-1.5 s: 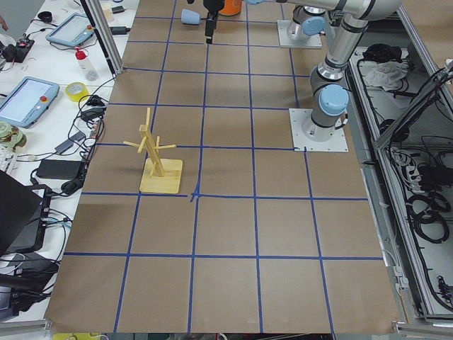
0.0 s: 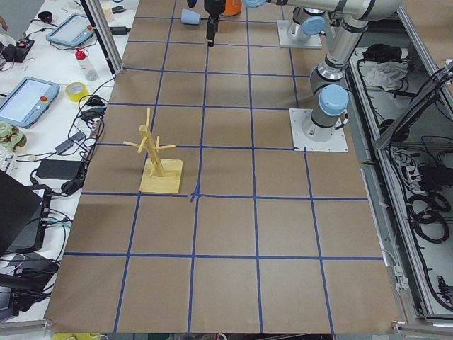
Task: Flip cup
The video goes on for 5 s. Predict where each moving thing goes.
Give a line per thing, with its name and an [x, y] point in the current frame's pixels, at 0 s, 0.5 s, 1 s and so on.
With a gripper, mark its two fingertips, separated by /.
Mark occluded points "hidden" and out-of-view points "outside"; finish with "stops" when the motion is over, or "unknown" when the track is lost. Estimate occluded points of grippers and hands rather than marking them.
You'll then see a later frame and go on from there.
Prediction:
light blue cup: [190, 17] [190, 17] [190, 17] [190, 17] [190, 17] [190, 17] [188, 17] [188, 23] [191, 39] [194, 53] [197, 64]
robot's right gripper: outside outside outside [192, 13]/[195, 4] [194, 24]/[196, 15] [193, 24]/[195, 17] [192, 19]/[193, 13] [191, 30]/[189, 23] [198, 47]/[191, 40] [203, 55]/[192, 50] [204, 65]/[192, 63]

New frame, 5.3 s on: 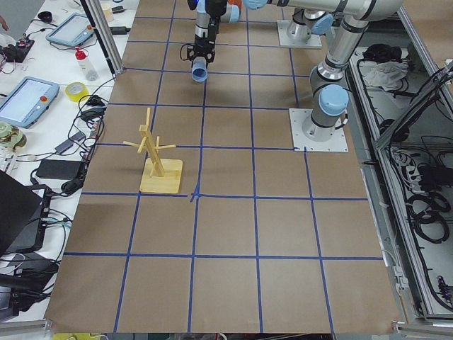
robot's left gripper: [212, 49]/[215, 35] [212, 49]/[215, 35] [213, 49]/[216, 35] [214, 49]/[217, 34] [214, 49]/[217, 35] [214, 51]/[216, 36] [207, 64]/[207, 44] [204, 73]/[202, 53] [202, 76]/[199, 57] [202, 80]/[199, 62] [201, 76]/[199, 58]
robot's right gripper: [205, 70]/[193, 68] [207, 73]/[194, 72] [207, 71]/[193, 70] [210, 61]/[194, 59] [217, 34]/[200, 30] [220, 10]/[206, 1] [215, 0]/outside outside outside stops

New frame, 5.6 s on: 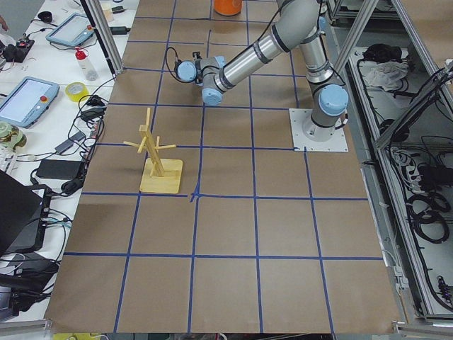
light blue cup: [201, 74] [200, 71] [193, 75] [186, 80] [177, 89] [170, 101] [169, 112] stops
robot's left gripper: [201, 76]/[200, 59] [199, 67]/[198, 62] [194, 57]/[193, 57] [186, 68]/[186, 68] [178, 84]/[178, 84] [172, 95]/[172, 94] [172, 105]/[172, 104] [172, 107]/[173, 107] [169, 108]/[174, 99] [182, 87]/[188, 74] [203, 62]/[207, 49]

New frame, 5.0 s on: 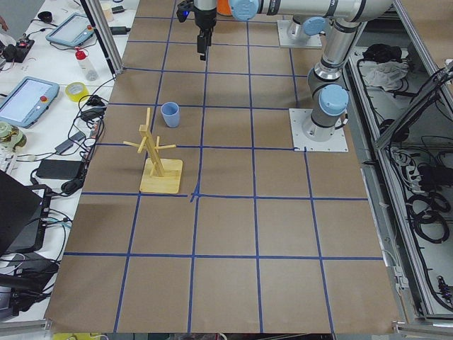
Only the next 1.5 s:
robot's left gripper: [203, 62]/[208, 48] [208, 53]/[211, 39] stops

